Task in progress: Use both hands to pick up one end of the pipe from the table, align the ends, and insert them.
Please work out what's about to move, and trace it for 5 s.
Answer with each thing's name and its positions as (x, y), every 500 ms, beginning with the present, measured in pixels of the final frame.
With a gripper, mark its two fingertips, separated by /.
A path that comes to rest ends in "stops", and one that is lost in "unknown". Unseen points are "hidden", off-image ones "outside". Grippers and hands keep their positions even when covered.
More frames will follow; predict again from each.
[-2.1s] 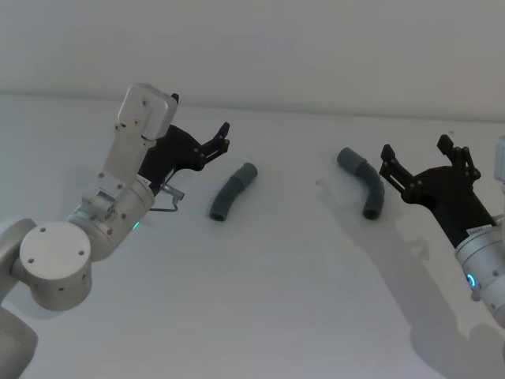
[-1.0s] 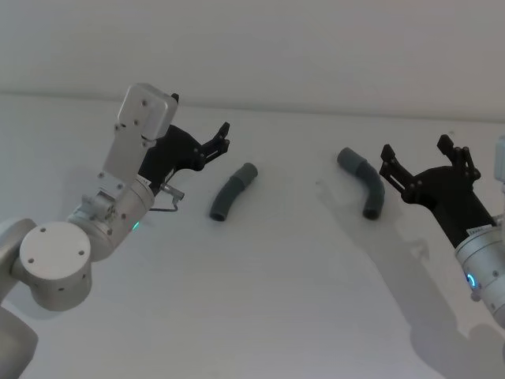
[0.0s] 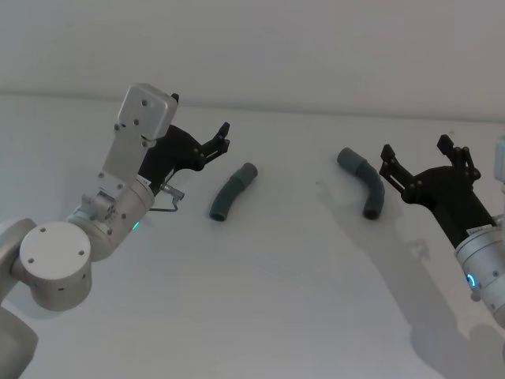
robot's left gripper: (178, 97)/(226, 127) (179, 97)/(227, 126) (192, 99)/(238, 127) (215, 119)/(259, 145) (211, 140)/(254, 166) (215, 148)/(257, 174) (231, 156)/(271, 182) (231, 164)/(270, 190) (229, 170)/(268, 195) (224, 173)/(263, 198) (229, 177)/(256, 195)
robot's right gripper: (386, 147)/(441, 136) (383, 147)/(438, 135) (363, 151)/(414, 135) (351, 156)/(400, 138) (344, 155)/(391, 138) (337, 155)/(383, 139) (336, 168)/(380, 153) (342, 175)/(386, 161) (346, 176)/(390, 163) (348, 178)/(391, 165) (356, 176)/(383, 167)

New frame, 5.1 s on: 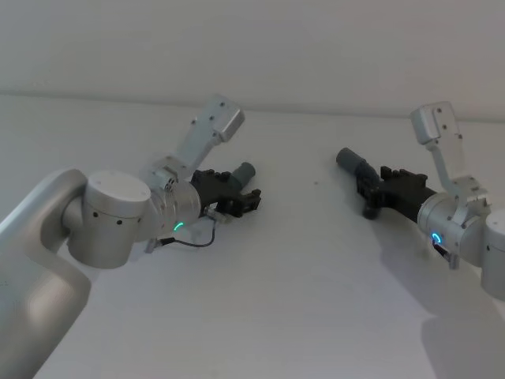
gray hose with translucent connector: (233, 188) (234, 188) (236, 189) (237, 189) (237, 186) (238, 175) (243, 154) (252, 142) (260, 134) (267, 134) (270, 137)
gray hose with wide socket: (365, 180) (367, 180) (368, 180) (368, 180) (370, 178) (374, 170) (384, 152) (396, 149) (405, 149) (406, 152) (402, 153)
robot's left gripper: (229, 177)/(256, 195) (230, 179)/(252, 194) (231, 181)/(250, 193) (233, 182)/(248, 192) (233, 182)/(247, 191) (236, 168)/(249, 179) (242, 146)/(255, 160) (251, 130)/(261, 148) (261, 122)/(267, 142) (270, 121)/(273, 143) (273, 124)/(274, 146)
robot's right gripper: (359, 175)/(380, 168) (366, 174)/(375, 171) (367, 174)/(375, 171) (367, 173)/(375, 171) (367, 174)/(374, 171) (373, 163)/(380, 160) (384, 146)/(392, 142) (399, 141)/(407, 135) (408, 149)/(415, 142) (409, 153)/(416, 145) (405, 160)/(411, 152)

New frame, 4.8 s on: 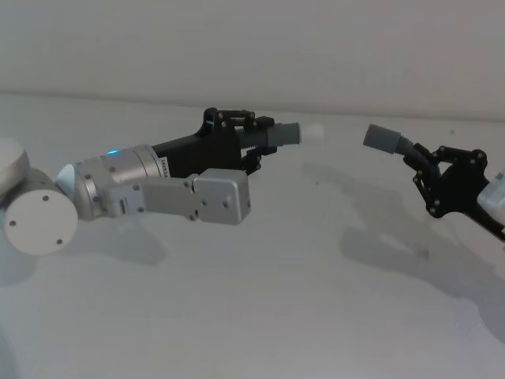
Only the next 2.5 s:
gray hose with wide socket: (404, 153) (400, 153) (395, 152) (383, 148) (373, 148) (371, 151)
robot's right gripper: (406, 156)/(413, 148) (404, 165)/(411, 156) (397, 155)/(404, 146) (384, 151)/(390, 142) (374, 151)/(380, 142) (371, 153)/(377, 144)

